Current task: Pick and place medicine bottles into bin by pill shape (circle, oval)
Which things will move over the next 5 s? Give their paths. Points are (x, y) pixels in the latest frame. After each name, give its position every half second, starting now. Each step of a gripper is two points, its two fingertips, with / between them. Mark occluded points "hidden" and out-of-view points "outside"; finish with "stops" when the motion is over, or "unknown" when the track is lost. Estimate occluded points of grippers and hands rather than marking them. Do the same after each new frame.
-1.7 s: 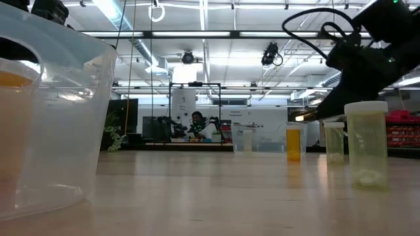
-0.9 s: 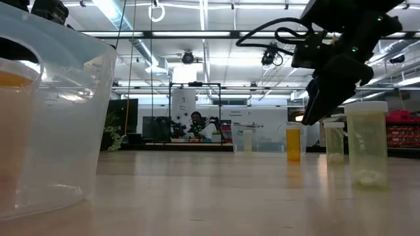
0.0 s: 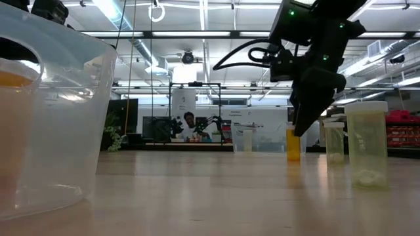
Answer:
orange pill bottle: (293, 143) (293, 143) (293, 143) (293, 143) (291, 140) (277, 127) (268, 115) (267, 111) (270, 113) (268, 112) (258, 109)
robot's right gripper: (298, 135)/(295, 135) (299, 151)/(296, 149) (299, 151)/(295, 149) (298, 151)/(295, 150) (297, 149)/(295, 148) (277, 130)/(276, 130) (271, 119)/(271, 119) (270, 116)/(271, 116) (273, 119)/(274, 118) (273, 119)/(274, 119) (259, 113)/(261, 113)

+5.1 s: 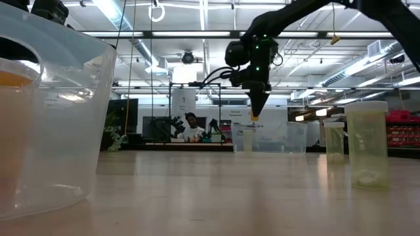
orange pill bottle: (255, 111) (255, 121) (256, 132) (259, 139) (260, 142) stops
robot's right gripper: (255, 115)/(257, 114) (256, 126)/(258, 125) (255, 133)/(257, 133) (258, 138)/(260, 137) (260, 144)/(262, 144) (260, 145)/(262, 143) (264, 145)/(267, 144) (262, 126)/(265, 125) (246, 105)/(249, 107) (252, 105)/(250, 108) (278, 121)/(273, 123)

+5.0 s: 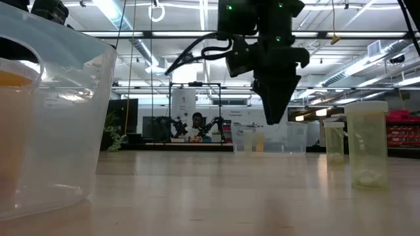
yellow-green pill bottle: (335, 143) (335, 143) (335, 143) (335, 143) (335, 143) (332, 140) (325, 134) (298, 118) (282, 110) stops
robot's right gripper: (278, 121)/(273, 123) (307, 133)/(299, 135) (315, 134)/(307, 136) (324, 130)/(317, 134) (335, 134)/(328, 136) (333, 135)/(328, 136) (322, 125)/(318, 127) (296, 111)/(294, 112) (276, 103)/(277, 104) (277, 107)/(278, 107) (278, 109)/(280, 109)

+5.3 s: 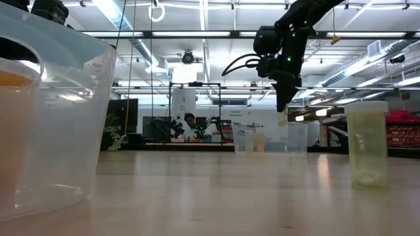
yellow-green pill bottle: (282, 114) (281, 118) (284, 125) (283, 126) (286, 132) (284, 134) (283, 136) (285, 139) stops
robot's right gripper: (279, 110)/(281, 110) (277, 115)/(279, 114) (280, 121)/(283, 121) (279, 122)/(282, 122) (283, 130)/(285, 129) (282, 130)/(284, 129) (278, 132)/(280, 131) (282, 136)/(285, 135) (282, 136)/(285, 135) (279, 133)/(283, 132) (270, 125)/(274, 125)

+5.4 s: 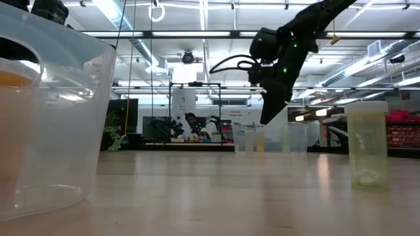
robot's right gripper: (262, 122)/(265, 123) (260, 113)/(261, 117) (285, 94)/(279, 103) (325, 66)/(305, 81) (335, 47)/(310, 66) (338, 41)/(312, 63) (364, 31)/(329, 54) (404, 84)/(368, 95) outside/(397, 148) (406, 132)/(367, 133) (407, 128)/(365, 129)

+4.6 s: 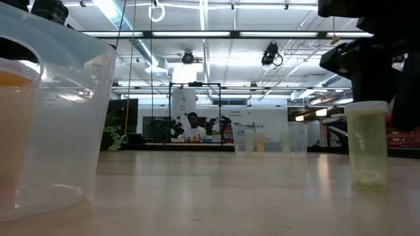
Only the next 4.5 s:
yellow-green pill bottle: (367, 145) (367, 145) (367, 145) (365, 145) (351, 144) (320, 131) (282, 103) (266, 71) (268, 84) (274, 112)
robot's right gripper: (401, 128)/(364, 129) (410, 128)/(364, 129) outside/(367, 148) (393, 138)/(345, 132) (368, 137)/(337, 133) (327, 129)/(313, 124) (287, 102)/(281, 98) (267, 71)/(265, 67) (268, 84)/(268, 81) (272, 111)/(273, 109)

